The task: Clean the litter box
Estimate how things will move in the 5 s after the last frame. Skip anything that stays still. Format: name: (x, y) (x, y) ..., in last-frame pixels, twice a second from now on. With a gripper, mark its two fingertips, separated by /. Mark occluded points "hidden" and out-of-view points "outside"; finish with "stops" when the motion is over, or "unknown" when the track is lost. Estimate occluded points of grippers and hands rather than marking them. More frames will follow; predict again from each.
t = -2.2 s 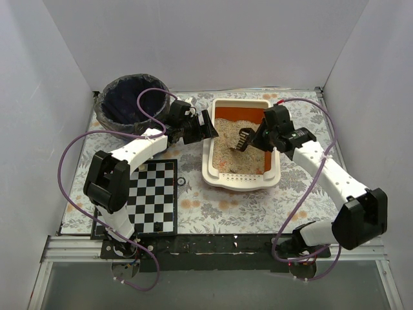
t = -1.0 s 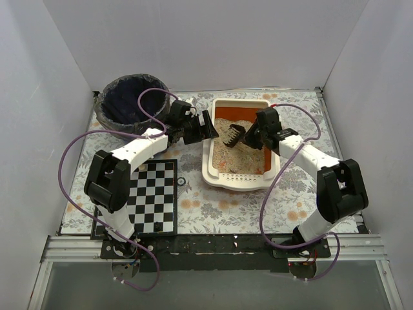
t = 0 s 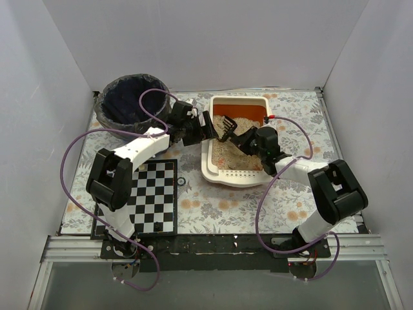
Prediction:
black slotted litter scoop: (231, 130) (236, 129) (243, 131) (251, 125) (257, 125) (257, 125) (255, 126) (261, 128) (257, 128) (253, 127) (251, 129)
pale litter clump: hidden hidden (234, 130) (242, 122) (249, 120) (249, 121) (246, 121) (252, 125) (245, 125) (241, 124) (239, 126)
robot's left gripper: (199, 141)/(217, 136) (199, 143)/(218, 138) (197, 136)/(216, 131) (195, 136)/(215, 131) (190, 141)/(209, 135) (189, 141)/(208, 135) (188, 140)/(208, 134) (188, 139)/(207, 133) (188, 139)/(207, 133) (187, 137)/(207, 131) (186, 126)/(207, 122)
robot's right gripper: (233, 140)/(234, 141) (239, 139)/(240, 140) (248, 141)/(249, 142) (256, 136)/(257, 138) (263, 142)/(264, 143) (265, 144)/(265, 146) (263, 142)/(263, 144) (266, 144)/(266, 145) (263, 143)/(263, 144) stops

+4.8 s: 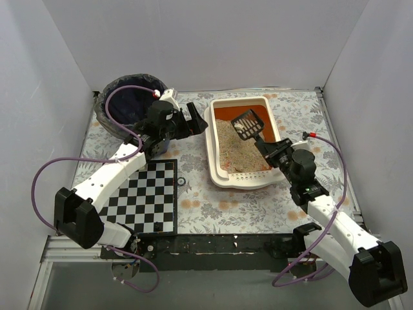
black slotted litter scoop: (250, 129) (251, 129) (246, 126) (246, 111) (247, 104) (253, 105) (207, 84) (147, 83) (138, 87) (131, 92) (175, 100)
pale litter clump: (239, 127) (239, 125) (233, 120) (233, 106) (235, 101) (244, 101) (197, 83) (137, 89) (133, 98) hidden hidden
robot's left gripper: (186, 129)/(207, 124) (184, 131)/(205, 127) (184, 134)/(204, 131) (182, 136)/(202, 132) (173, 140)/(194, 136) (172, 141)/(193, 136) (168, 141)/(188, 136) (165, 142)/(185, 137) (165, 145)/(186, 140) stops
robot's right gripper: (257, 143)/(258, 144) (260, 139)/(261, 141) (252, 139)/(251, 141) (255, 127)/(255, 129) (249, 111)/(249, 112) (259, 120)/(260, 122) (220, 99)/(220, 101) (160, 93)/(161, 93) (156, 97)/(157, 95) (154, 104)/(155, 102) (175, 90)/(177, 88)

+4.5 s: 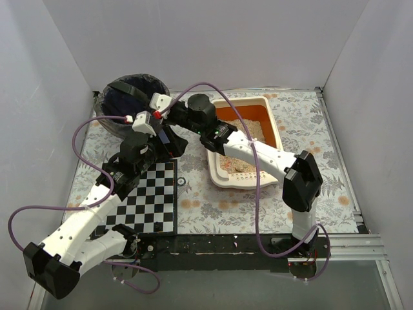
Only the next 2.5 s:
black slotted litter scoop: (130, 92) (178, 100) (226, 109) (247, 128) (245, 143) (245, 146)
robot's left gripper: (166, 145)/(186, 140) (168, 146)/(188, 141) (171, 147)/(192, 142) (175, 147)/(195, 142) (174, 149)/(194, 144) (167, 147)/(187, 141)
robot's right gripper: (154, 104)/(155, 102) (178, 88)/(180, 86) (245, 102)/(247, 102) (254, 141)/(255, 141) (250, 144)/(263, 149) (272, 132)/(291, 137)

